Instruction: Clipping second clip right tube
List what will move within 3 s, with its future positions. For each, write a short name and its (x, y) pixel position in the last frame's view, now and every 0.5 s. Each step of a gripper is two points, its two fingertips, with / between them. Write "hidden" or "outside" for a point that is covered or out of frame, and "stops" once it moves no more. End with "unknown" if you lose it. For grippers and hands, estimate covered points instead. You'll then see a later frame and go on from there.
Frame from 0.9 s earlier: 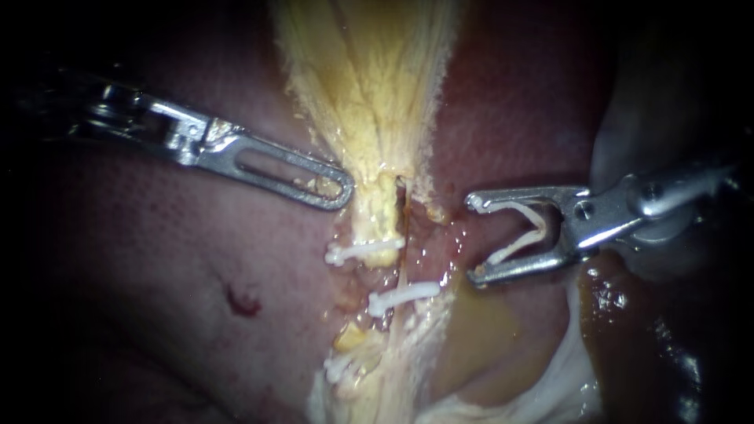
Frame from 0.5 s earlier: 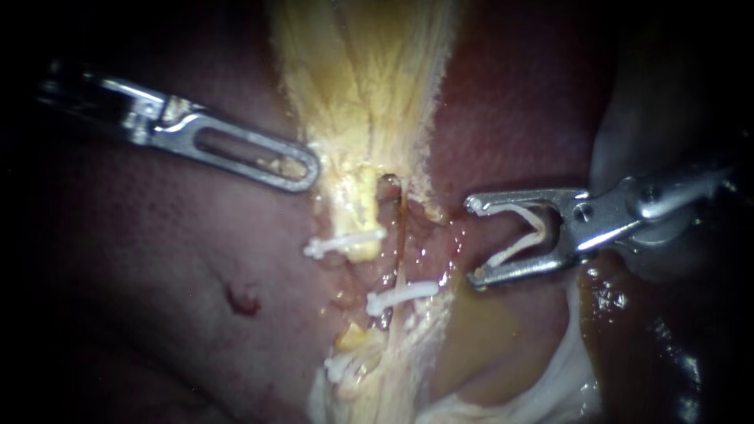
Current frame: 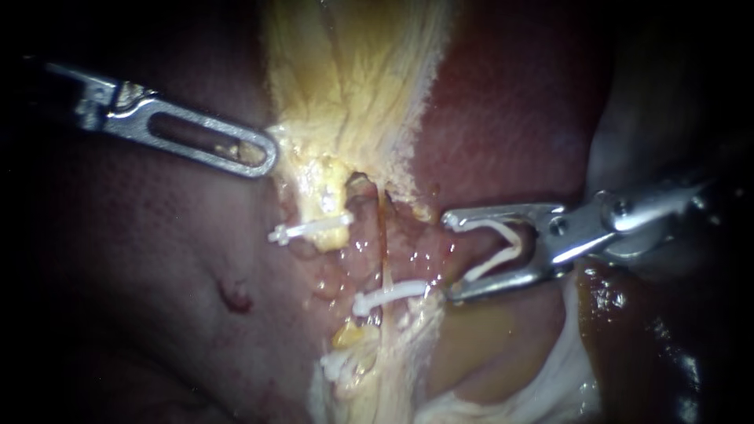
white surgical clip: (491, 249) (448, 260) (423, 271) (399, 282) (390, 293) (391, 312) (393, 319)
right gripper: (444, 219)/(448, 297) (409, 236)/(408, 305) (385, 247)/(386, 314) (361, 259)/(364, 323) (348, 274)/(356, 335) (343, 291)/(356, 355) (343, 300)/(358, 363)

